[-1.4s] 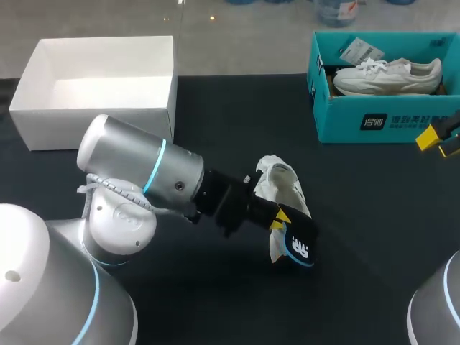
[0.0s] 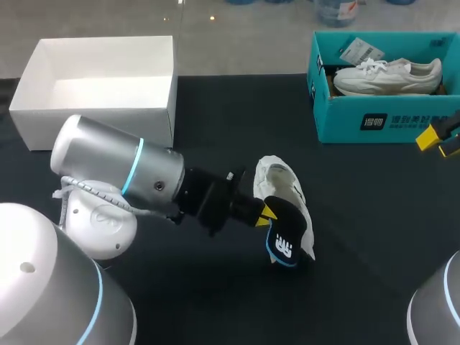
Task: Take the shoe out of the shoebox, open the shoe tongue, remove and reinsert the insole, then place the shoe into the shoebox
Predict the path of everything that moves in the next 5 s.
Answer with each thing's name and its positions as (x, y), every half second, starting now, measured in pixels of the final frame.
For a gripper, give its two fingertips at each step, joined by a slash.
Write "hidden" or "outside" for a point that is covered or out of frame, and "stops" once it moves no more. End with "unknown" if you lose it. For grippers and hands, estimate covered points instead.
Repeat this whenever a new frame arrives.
black insole with blue edge: (286, 231) (290, 231) (292, 230) (291, 226) (291, 222) (290, 217) (290, 216) (290, 215) (290, 214) (290, 213) (288, 210)
robot's left gripper: (275, 218)/(274, 220) (279, 218)/(278, 219) (280, 220)/(279, 222) (286, 212)/(285, 213) (281, 206)/(280, 208) (278, 204)/(278, 205) (282, 200)/(277, 209) (283, 207)/(280, 212) (284, 210)/(283, 211) (279, 208)/(278, 209) (281, 206)/(279, 209)

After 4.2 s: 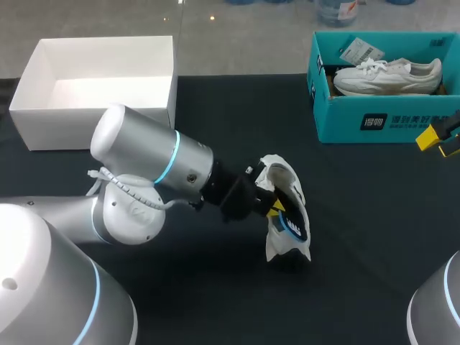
black insole with blue edge: (290, 214) (289, 211) (289, 210) (289, 208) (287, 205) stops

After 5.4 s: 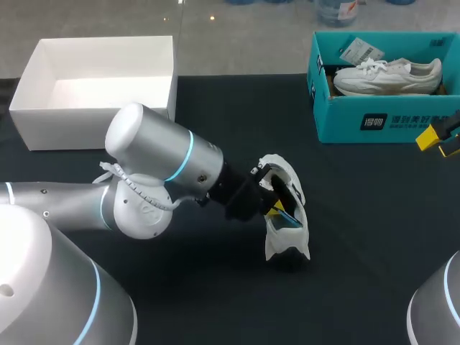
robot's left gripper: (282, 209)/(281, 210) (283, 210)/(282, 210) (289, 205)/(276, 220) (284, 217)/(283, 217) (282, 216)/(281, 217) (289, 214)/(283, 219) (290, 200)/(258, 212) (290, 199)/(257, 209) (277, 205)/(272, 207) (281, 218)/(281, 218) (288, 229)/(287, 229)

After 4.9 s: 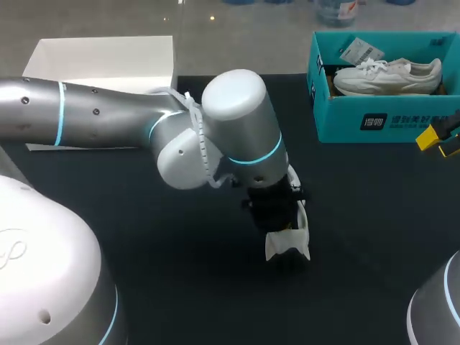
robot's left gripper: (287, 226)/(286, 226) (291, 230)/(290, 231) (292, 226)/(291, 226) (294, 227)/(294, 227) (291, 208)/(290, 208) (290, 200)/(289, 200) (291, 201)/(285, 201) (303, 202)/(270, 203) (304, 202)/(267, 202) (303, 199)/(265, 196) (303, 169)/(263, 166)

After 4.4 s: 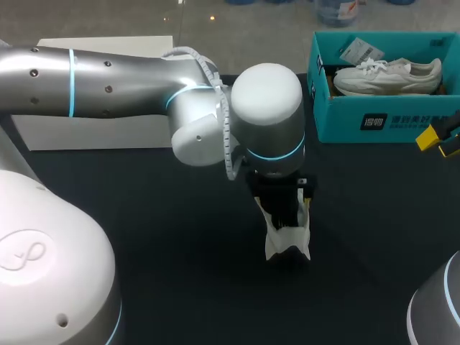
robot's left gripper: (303, 199)/(266, 198) (304, 177)/(265, 173) (287, 155)/(263, 156) (272, 161)/(271, 161) (269, 181)/(268, 181) (272, 174)/(272, 174) (277, 177)/(277, 177) (276, 181)/(275, 181) (278, 168)/(277, 168) (276, 187)/(276, 188) (270, 166)/(269, 167)

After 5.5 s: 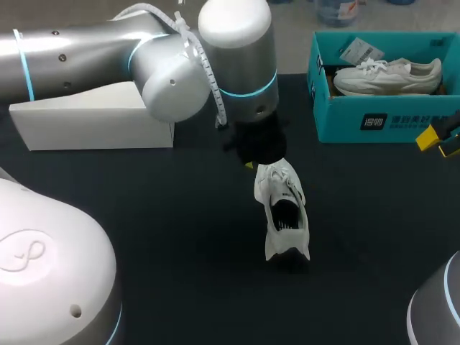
black insole with blue edge: (285, 206) (285, 206) (285, 206) (285, 206) (285, 206) (285, 206) (285, 206) (285, 206) (285, 206) (281, 203) (286, 185)
white sneaker: (284, 211) (284, 211) (284, 211) (284, 211) (284, 211) (284, 211) (284, 211) (284, 211) (284, 211) (280, 206) (285, 187)
robot's left gripper: (270, 155)/(253, 164) (273, 157)/(241, 177) (259, 174)/(239, 201) (252, 179)/(237, 210) (254, 185)/(245, 218) (269, 203)/(264, 236) (289, 222)/(288, 254) (290, 227)/(292, 259) (288, 234)/(289, 259) (290, 248)/(290, 252) (294, 228)/(294, 233)

